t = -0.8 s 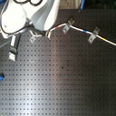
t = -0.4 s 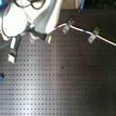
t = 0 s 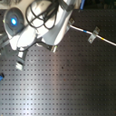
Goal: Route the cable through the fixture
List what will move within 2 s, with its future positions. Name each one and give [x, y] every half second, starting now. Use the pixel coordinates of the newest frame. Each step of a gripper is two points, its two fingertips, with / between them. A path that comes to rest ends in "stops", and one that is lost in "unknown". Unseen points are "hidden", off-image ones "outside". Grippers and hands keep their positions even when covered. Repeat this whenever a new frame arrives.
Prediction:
robot's right gripper: [35, 38]/[36, 38] [37, 38]/[37, 37] [36, 36]/[36, 35] [34, 33]/[34, 32] [33, 32]/[33, 31]

